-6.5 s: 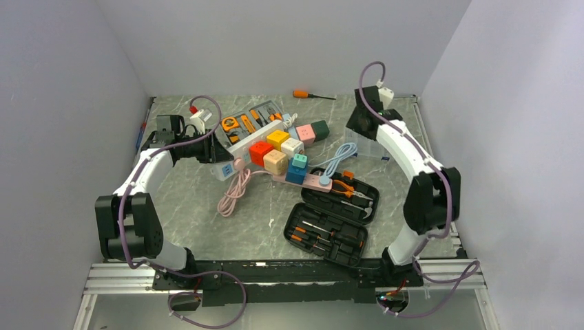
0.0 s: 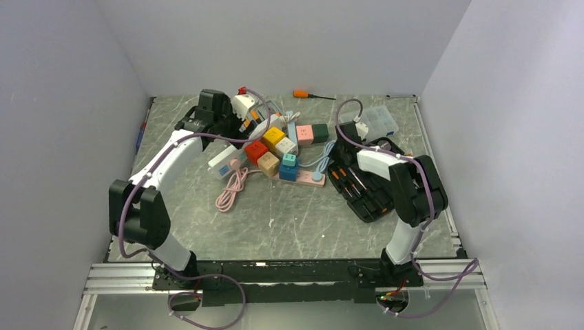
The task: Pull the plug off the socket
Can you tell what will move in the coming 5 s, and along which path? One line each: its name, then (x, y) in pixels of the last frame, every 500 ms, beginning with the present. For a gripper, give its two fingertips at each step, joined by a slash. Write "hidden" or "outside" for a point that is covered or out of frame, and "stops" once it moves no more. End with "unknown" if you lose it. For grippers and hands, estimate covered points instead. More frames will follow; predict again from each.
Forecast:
black tool case: (370, 181) (374, 183) (379, 184) (384, 185) (389, 186) (393, 187) (398, 188) (403, 190) (408, 191) stops
grey tray of orange tools: (253, 121) (250, 122) (246, 123) (243, 123) (240, 124) (237, 124) (234, 125) (230, 126) (227, 126) (222, 128) (213, 130)
robot's left gripper: (229, 121)/(248, 138) (220, 141)/(238, 155) (218, 139)/(236, 153) (197, 130)/(218, 139) (181, 139)/(203, 145) (194, 135)/(215, 140) (215, 130)/(235, 138) (215, 130)/(232, 138) (201, 125)/(220, 133) (157, 132)/(177, 139) (159, 137)/(183, 145)
robot's right gripper: (331, 155)/(335, 157) (332, 162)/(337, 165) (357, 191)/(361, 194) (297, 135)/(309, 138) (230, 143)/(242, 139) (244, 146)/(254, 143) (260, 161)/(269, 158) (265, 163)/(275, 161) (274, 166)/(283, 164) (277, 164)/(286, 162) (281, 165)/(291, 163)

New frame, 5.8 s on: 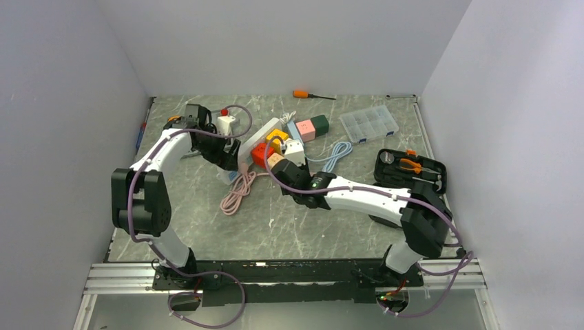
white power strip: (251, 150) (251, 151) (252, 153) (252, 157) (250, 158) (248, 159) (248, 160) (249, 161) (249, 163) stops
pink plug with coiled cord: (238, 191) (238, 191) (242, 196) (247, 202) (249, 204) (251, 206) (251, 206) (252, 206) (254, 206) (255, 206) (262, 207)
pink cube adapter: (306, 129) (306, 129) (303, 129) (299, 128) (296, 127) (293, 126) stops
dark green cube adapter: (319, 125) (319, 125) (316, 123) (311, 120) (307, 118) (304, 116) (304, 116) (304, 116) (304, 116) (302, 114) (300, 112)
robot's left gripper: (221, 159)/(238, 169) (227, 167)/(240, 177) (231, 173)/(237, 178) (237, 191)/(249, 201) (232, 185)/(247, 198) (212, 175)/(227, 187) (203, 167)/(216, 190) (227, 172)/(222, 192) (239, 170)/(233, 187) (243, 179)/(238, 194) (253, 183)/(245, 198)
robot's right gripper: (287, 181)/(299, 178) (299, 186)/(310, 183) (304, 187)/(315, 186) (301, 192)/(323, 188) (287, 202)/(308, 194) (256, 204)/(275, 192) (252, 195)/(268, 185) (263, 193)/(283, 184) (280, 179)/(300, 173) (282, 183)/(299, 178) (279, 184)/(296, 179)

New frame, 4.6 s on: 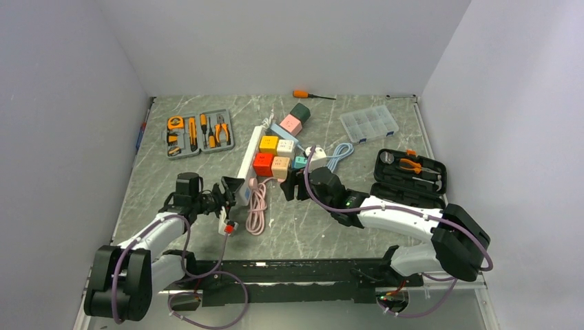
blue cube adapter with teal plug: (299, 170) (302, 169) (304, 168) (306, 167) (307, 166) (306, 165) (305, 164) (304, 162) (306, 163) (311, 166) (312, 172)
pink plug with coiled cord: (257, 207) (264, 207) (285, 200) (282, 203) (278, 205) (275, 204) (273, 202) (274, 203) (276, 204) (280, 212) (283, 220)
yellow cube adapter: (268, 145) (270, 144) (268, 140) (267, 140) (266, 140) (264, 139) stops
beige cube adapter: (281, 167) (284, 165) (285, 153) (283, 152) (282, 151) (279, 151) (276, 150) (274, 149) (273, 148) (271, 147) (271, 154)
white cube adapter: (286, 149) (287, 147) (285, 134) (284, 134) (283, 135) (281, 134) (279, 133) (277, 133) (276, 131) (274, 130) (275, 136)
robot's left gripper: (245, 182)/(240, 193) (254, 185)/(246, 200) (257, 191)/(254, 195) (254, 189)/(251, 193) (250, 186)/(246, 192) (245, 181)/(241, 187) (241, 179)/(237, 185) (240, 183)/(236, 189) (239, 186)/(234, 192) (236, 186)/(231, 192) (237, 186)/(228, 199)
robot's right gripper: (282, 183)/(299, 178) (279, 185)/(296, 180) (279, 185)/(295, 180) (278, 190)/(294, 184) (264, 190)/(281, 179) (261, 197)/(276, 184) (261, 187)/(270, 179) (262, 184)/(270, 178) (265, 183)/(273, 179) (276, 178)/(284, 176) (275, 221)/(284, 215)

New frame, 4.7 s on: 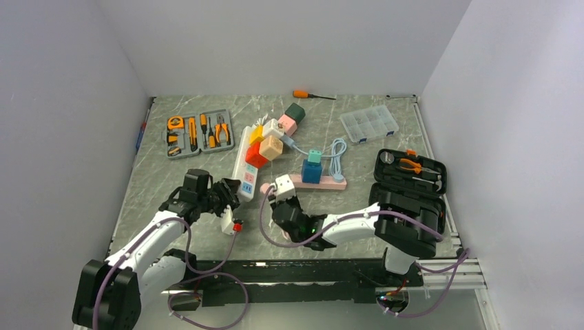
blue cube adapter with teal plug: (312, 168) (311, 174) (310, 180) (311, 181) (311, 181) (311, 181) (312, 181) (313, 179) (315, 176) stops
pink plug with coiled cord: (282, 214) (284, 223) (285, 231) (286, 232) (286, 232) (286, 232) (286, 232) (286, 234) (288, 238) stops
beige cube adapter: (271, 147) (271, 157) (272, 168) stops
white cube adapter: (273, 129) (275, 139) (278, 149) hidden hidden hidden hidden hidden hidden hidden hidden
robot's left gripper: (238, 184)/(233, 190) (237, 185)/(226, 200) (230, 163)/(219, 186) (259, 141)/(260, 169) (297, 162)/(303, 182) (305, 172)/(313, 189) (309, 176)/(318, 193) (313, 183)/(321, 193) (315, 177)/(324, 180) stops
robot's right gripper: (275, 198)/(284, 194) (270, 227)/(285, 216) (295, 173)/(316, 170) (326, 168)/(347, 173) (341, 173)/(360, 182) (342, 175)/(360, 185) (339, 177)/(356, 187) (336, 187)/(350, 200) (333, 173)/(342, 187) (330, 171)/(337, 182) (330, 169)/(333, 173)

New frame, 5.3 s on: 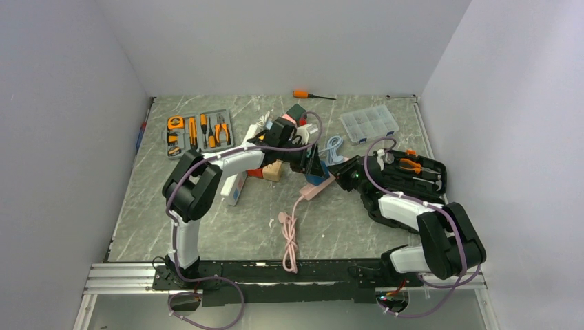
pink power strip: (324, 183) (328, 191) (330, 194) (330, 195) (330, 195) (327, 194) (323, 185) (320, 184) (328, 193) stops
blue cube adapter with teal plug: (316, 173) (317, 180) (318, 183) (319, 184) (320, 184) (318, 183) (313, 177) (310, 176) (294, 164) (286, 183) (278, 204)
pink plug with coiled cord: (289, 241) (294, 248) (296, 251) (296, 252) (296, 253) (295, 252) (292, 247) (291, 244) (297, 251) stops
robot's left gripper: (315, 173)/(325, 175) (296, 151)/(297, 151) (305, 174)/(315, 178) (309, 185)/(320, 192) (315, 187)/(325, 196) (314, 187)/(322, 194) (307, 177)/(314, 184) (305, 175)/(311, 183) (289, 164)/(296, 172) (274, 199)/(278, 211) (268, 196)/(273, 216)
robot's right gripper: (330, 167)/(333, 173) (335, 180)/(339, 184) (336, 180)/(340, 184) (335, 179)/(339, 184) (333, 178)/(336, 183) (332, 179)/(336, 183) (329, 172)/(333, 176) (327, 171)/(330, 176) (335, 181)/(338, 185) (333, 180)/(337, 184) (328, 188)/(339, 197)

